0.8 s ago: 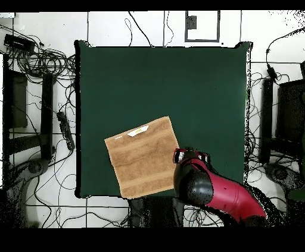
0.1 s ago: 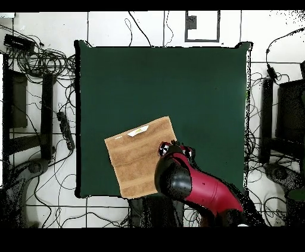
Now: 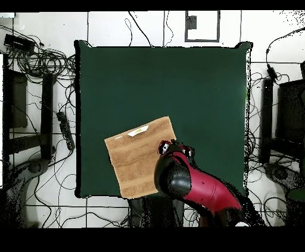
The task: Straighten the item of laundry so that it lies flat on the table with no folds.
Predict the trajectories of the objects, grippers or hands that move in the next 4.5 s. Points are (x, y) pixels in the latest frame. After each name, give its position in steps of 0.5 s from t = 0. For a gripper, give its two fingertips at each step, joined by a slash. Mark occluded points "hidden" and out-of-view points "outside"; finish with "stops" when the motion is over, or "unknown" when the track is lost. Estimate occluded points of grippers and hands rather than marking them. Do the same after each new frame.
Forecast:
gripper: (177, 141)/(177, 141) (171, 137)/(171, 137) (163, 139)/(163, 139) (153, 140)/(153, 140) (148, 142)/(148, 142) (149, 145)/(149, 145) (148, 145)/(148, 145) (148, 145)/(148, 145) (146, 142)/(146, 142) (136, 135)/(136, 135)

